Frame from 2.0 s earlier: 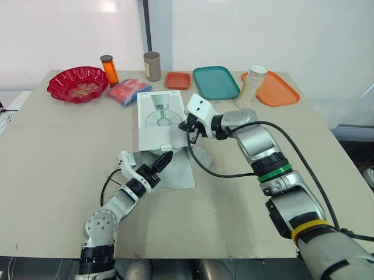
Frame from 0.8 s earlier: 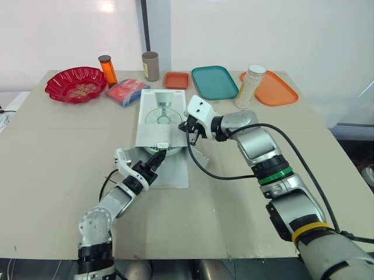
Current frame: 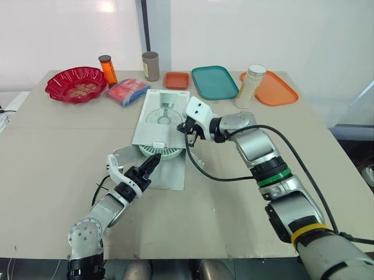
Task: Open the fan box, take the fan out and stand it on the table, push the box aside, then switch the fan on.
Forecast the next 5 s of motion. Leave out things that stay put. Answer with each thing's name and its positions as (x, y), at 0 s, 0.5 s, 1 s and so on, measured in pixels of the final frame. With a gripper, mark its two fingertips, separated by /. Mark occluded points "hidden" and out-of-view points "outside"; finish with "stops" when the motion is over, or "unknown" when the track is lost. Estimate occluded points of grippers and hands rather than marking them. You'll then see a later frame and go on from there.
mint green desk fan: (163, 132) (163, 132) (161, 136) (159, 142) (159, 143) (158, 146) (157, 156) (157, 163) (156, 163) (154, 164) (155, 173)
left gripper: (160, 153)/(161, 155) (160, 151)/(162, 152) (158, 155)/(160, 156) (153, 163)/(154, 165) (150, 157)/(152, 159) (147, 158)/(149, 160) (148, 169)/(150, 171) (148, 175)/(150, 177) (143, 169)/(145, 171) (139, 163)/(140, 165) (137, 174)/(138, 176)
right gripper: (176, 128)/(178, 127) (176, 128)/(178, 127) (176, 129)/(177, 127) (174, 129)/(176, 127) (172, 129)/(174, 128) (170, 130)/(171, 128) (168, 131)/(169, 129) (166, 131)/(167, 129) stops

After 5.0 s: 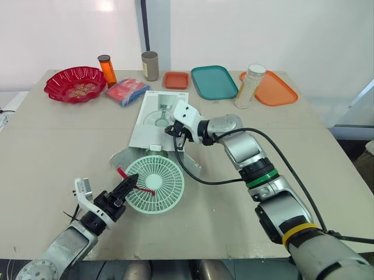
left gripper: (137, 174)/(138, 176) (127, 173)/(128, 175) (117, 179)/(119, 180) (102, 182)/(117, 186) (86, 160)/(115, 174) (88, 162)/(107, 186) (102, 177)/(112, 199) (114, 177)/(119, 199) (124, 175)/(126, 196) (134, 174)/(131, 194) (138, 177)/(134, 193)
right gripper: (164, 131)/(165, 129) (163, 131)/(165, 129) (163, 131)/(164, 129) (166, 130)/(167, 128) (170, 134)/(170, 132) (170, 141)/(170, 139) (179, 155)/(179, 153) (181, 158)/(182, 156) stops

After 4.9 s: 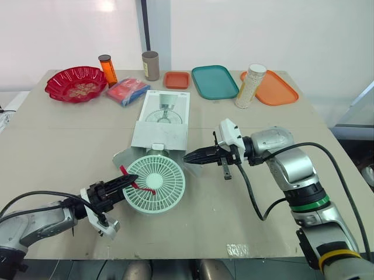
mint green desk fan: (155, 173) (155, 177) (155, 181) (148, 179) (127, 166) (85, 145) (47, 129) (22, 131) (16, 138) (24, 135) (27, 136)
left gripper: (138, 176)/(134, 192) (137, 181)/(132, 199) (135, 186)/(131, 206) (125, 181)/(124, 206) (101, 165)/(105, 193) (64, 156)/(60, 171) (30, 147)/(19, 153) (2, 143)/(0, 152) (0, 150)/(0, 156) (10, 147)/(0, 149) (32, 150)/(0, 149)
right gripper: (182, 160)/(183, 158) (183, 159)/(183, 158) (183, 159)/(183, 157) (182, 158)/(183, 156) (180, 155)/(181, 153) (178, 156)/(178, 153) (175, 156)/(175, 153) (168, 155)/(169, 153) (158, 141)/(158, 138) stops

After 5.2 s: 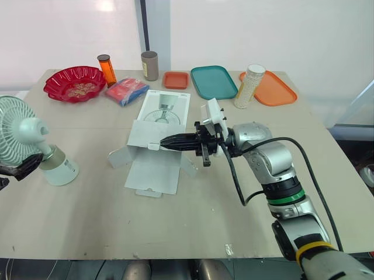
white cardboard fan box: (158, 141) (158, 141) (158, 141) (158, 141) (158, 141) (158, 141) (158, 141) (163, 138) (176, 138) (229, 139) (265, 145)
left gripper: (43, 153)/(0, 150) outside outside (93, 159)/(119, 178) (103, 164)/(127, 181) (107, 166)/(130, 183) (107, 170)/(128, 187) (107, 169)/(128, 187) (120, 168)/(140, 185) (136, 159)/(152, 177) (147, 155)/(161, 174)
right gripper: (160, 143)/(160, 141) (158, 147)/(159, 145) (157, 149)/(157, 146) (162, 148)/(163, 145) (176, 149)/(187, 133) (178, 158)/(193, 142) (170, 161)/(183, 142) (180, 153)/(187, 143) (194, 150)/(197, 144) (238, 156)/(242, 152) (274, 163)/(277, 158)

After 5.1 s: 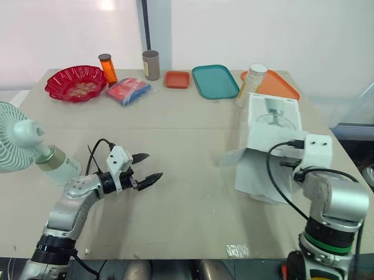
mint green desk fan: (25, 143) (25, 143) (25, 143) (25, 143) (25, 143) (25, 143) (25, 143) (25, 143) (26, 142) (44, 133) (79, 126)
left gripper: (149, 155)/(163, 173) (154, 156)/(168, 174) (150, 159)/(164, 177) (127, 169)/(147, 185) (81, 170)/(111, 178) (23, 172)/(61, 175) (0, 167)/(32, 167) (0, 156)/(20, 155) (0, 153)/(16, 148) (8, 143)/(40, 138) (46, 132)/(74, 130)
right gripper: (280, 164)/(283, 159) (287, 162)/(304, 149) (241, 155)/(259, 132) (195, 152)/(204, 128) (171, 154)/(174, 129) (164, 160)/(166, 134) (162, 165)/(164, 138) (162, 167)/(164, 141) (163, 169)/(165, 141) (154, 154)/(160, 129) (140, 145)/(152, 123)

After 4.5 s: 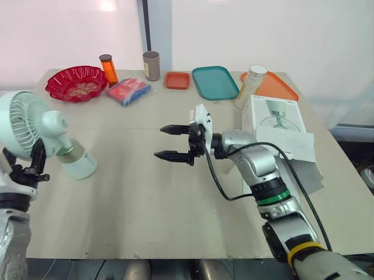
mint green desk fan: (44, 133) (79, 126) (113, 120) (121, 119) (123, 119) (124, 120) (123, 120) (132, 130) (146, 146) (158, 160) (157, 160)
left gripper: (8, 143)/(40, 138) (46, 132)/(74, 130) (84, 121)/(108, 122) (93, 119)/(117, 121) (95, 119)/(119, 122) (94, 118)/(119, 121) (84, 114)/(112, 118) (91, 125)/(114, 129) (110, 145)/(121, 148) (132, 168)/(133, 170) (148, 175)/(149, 177)
right gripper: (154, 154)/(160, 129) (140, 145)/(152, 123) (127, 135)/(144, 116) (127, 133)/(142, 118) (131, 133)/(142, 122) (133, 133)/(142, 124) (133, 133)/(142, 125) (141, 143)/(148, 133) (154, 158)/(159, 148) (165, 171)/(167, 160) (165, 171)/(167, 160)

